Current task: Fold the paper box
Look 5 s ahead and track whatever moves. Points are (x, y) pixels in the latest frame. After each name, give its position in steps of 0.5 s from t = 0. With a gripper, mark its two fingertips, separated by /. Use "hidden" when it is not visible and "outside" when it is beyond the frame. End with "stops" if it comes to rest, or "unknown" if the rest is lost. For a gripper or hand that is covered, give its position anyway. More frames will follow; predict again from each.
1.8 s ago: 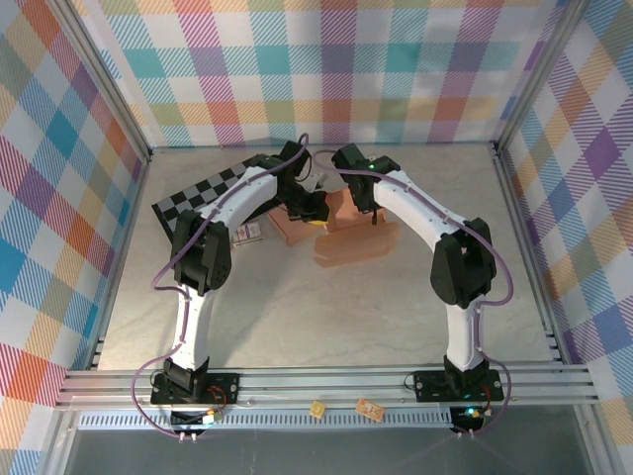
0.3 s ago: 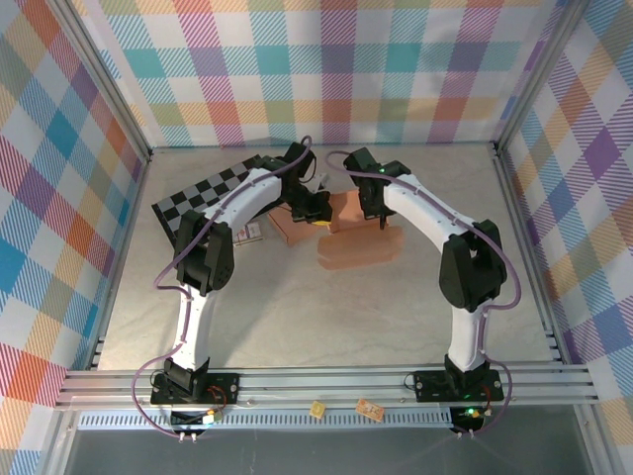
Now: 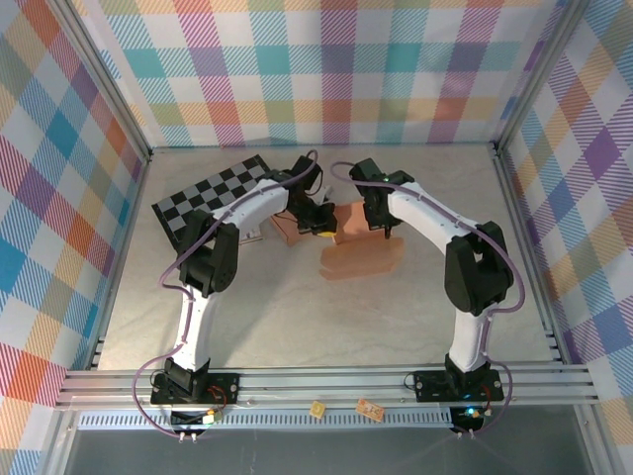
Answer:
orange paper box: (362, 240) (363, 250) (363, 248) (364, 248) (364, 250) (363, 252) stops
robot's left gripper: (335, 234)/(335, 234) (337, 245)/(339, 245) (340, 244)/(342, 243) (341, 245)/(344, 244) (344, 246)/(348, 245) (342, 248)/(343, 248) (333, 249)/(342, 249) (333, 238)/(348, 235) (331, 237)/(340, 236) (333, 238)/(334, 238) (329, 234)/(342, 233)
robot's right gripper: (388, 219)/(390, 219) (390, 230)/(392, 229) (392, 231)/(394, 230) (393, 231)/(394, 231) (393, 234)/(395, 233) (392, 235)/(393, 234) stops

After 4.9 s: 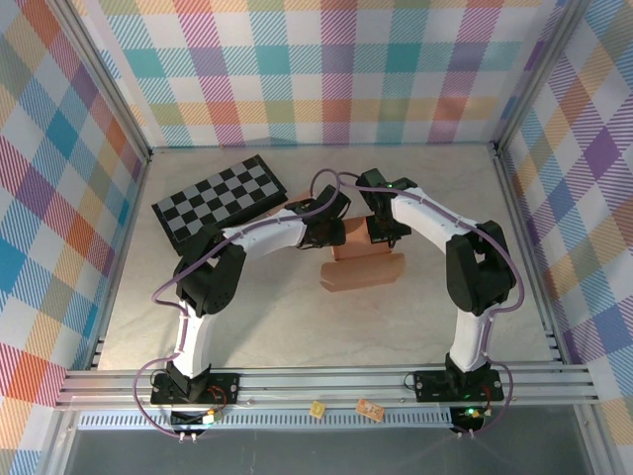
orange paper box: (362, 254) (361, 254) (360, 254) (359, 254) (357, 254) (352, 249) (356, 237) (360, 245) (353, 242) (357, 245) (359, 249)
robot's left gripper: (327, 238)/(339, 237) (324, 226)/(336, 224) (328, 228)/(332, 227) (326, 232)/(333, 231) (328, 233)/(330, 233) (316, 225)/(334, 223) (282, 171)/(316, 157) (288, 218)/(312, 209) (300, 235)/(322, 228) (307, 236)/(330, 229) (322, 237)/(331, 234)
robot's right gripper: (388, 237)/(389, 237) (387, 236)/(389, 236) (386, 236)/(388, 236) (386, 237)/(388, 237) (385, 237)/(386, 237) (383, 241)/(384, 241) (384, 261)/(385, 262) (374, 276)/(374, 277) (370, 271)/(374, 281) (374, 261)/(380, 275) (392, 242)/(400, 255)

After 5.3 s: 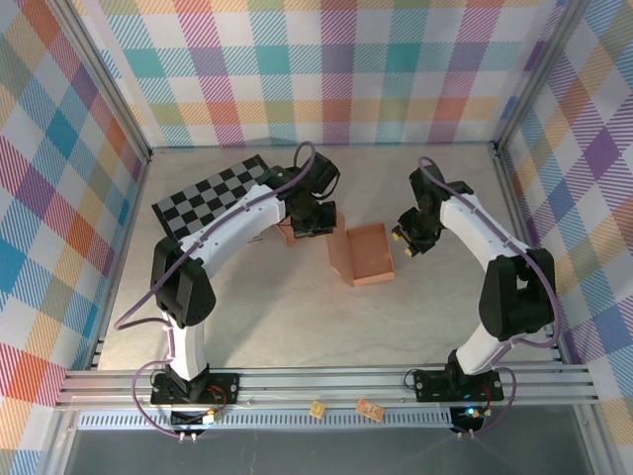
orange paper box: (360, 251) (345, 249) (333, 259) (339, 248) (339, 241) (339, 238) (338, 239) (334, 242) (335, 239) (336, 237) (334, 232)
robot's left gripper: (326, 233)/(326, 233) (325, 223)/(325, 223) (324, 227)/(324, 227) (334, 214)/(336, 221) (326, 201)/(340, 217) (274, 231)/(293, 236) (290, 231)/(307, 235) (300, 233)/(309, 235) (305, 228)/(313, 230) (301, 224)/(314, 229) (289, 227)/(304, 231)
robot's right gripper: (398, 240)/(406, 250) (393, 219)/(405, 225) (391, 245)/(403, 251) (389, 243)/(401, 250) (389, 239)/(402, 246) (378, 223)/(394, 225) (362, 215)/(376, 215) (360, 217)/(370, 217) (360, 222)/(373, 222) (361, 217)/(366, 217) (363, 221)/(365, 221)

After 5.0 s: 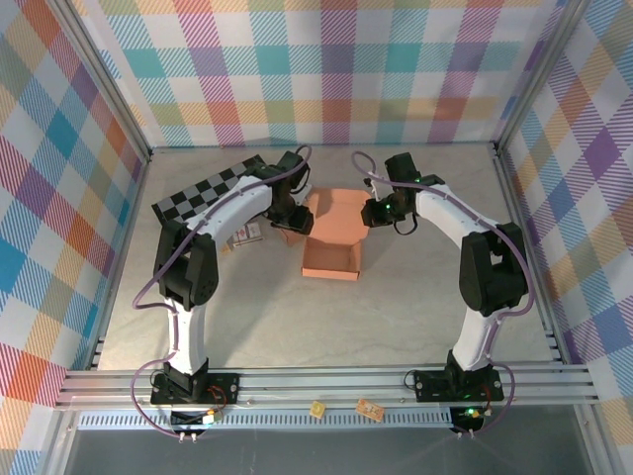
robot's left gripper: (289, 227)/(304, 231) (296, 218)/(309, 221) (301, 232)/(305, 233) (309, 236)/(310, 237) stops
robot's right gripper: (363, 221)/(365, 221) (363, 221)/(364, 221) (365, 223)/(374, 223) (375, 250)/(390, 255) (368, 250)/(376, 251) (375, 254)/(381, 256) (370, 254)/(375, 257) (371, 254)/(376, 258) (369, 257)/(373, 260) (365, 257)/(368, 258) (366, 256)/(366, 256)

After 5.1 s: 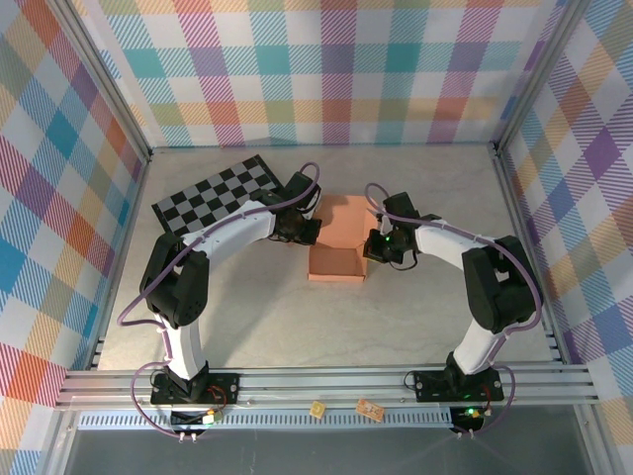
orange paper box: (340, 237) (343, 237) (345, 237) (345, 236) (347, 235) (351, 232) (351, 233) (353, 229) (356, 226) stops
robot's right gripper: (367, 256)/(367, 256) (368, 264)/(379, 268) (366, 264)/(374, 267) (371, 262)/(373, 262) (375, 262)/(377, 262) (374, 266)/(384, 265) (374, 254)/(389, 254) (376, 254)/(384, 254) (381, 252)/(382, 252) (376, 243)/(388, 243) (383, 251)/(384, 250)

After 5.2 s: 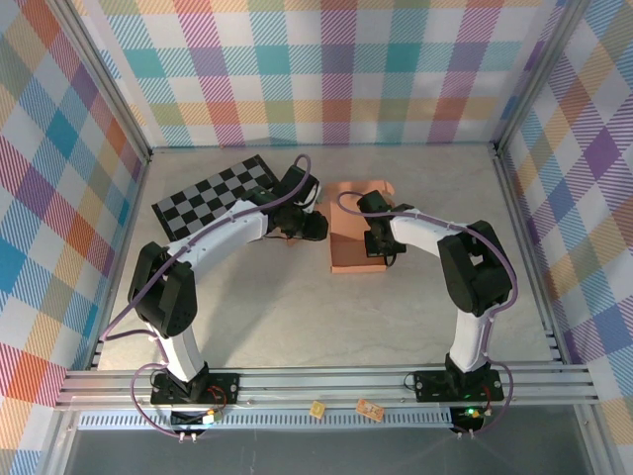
robot's left gripper: (312, 232)/(322, 233) (303, 208)/(320, 207) (313, 213)/(329, 213) (322, 219)/(335, 220) (314, 212)/(331, 214) (324, 211)/(333, 212) (329, 222)/(334, 222) (325, 211)/(329, 212) (323, 214)/(326, 214) (320, 216)/(321, 216) (320, 215)/(320, 215)
robot's right gripper: (383, 250)/(384, 249) (379, 233)/(394, 233) (394, 189)/(409, 193) (394, 190)/(406, 199) (404, 182)/(416, 193) (396, 194)/(407, 205) (390, 199)/(397, 213) (387, 199)/(392, 214) (382, 202)/(386, 218) stops

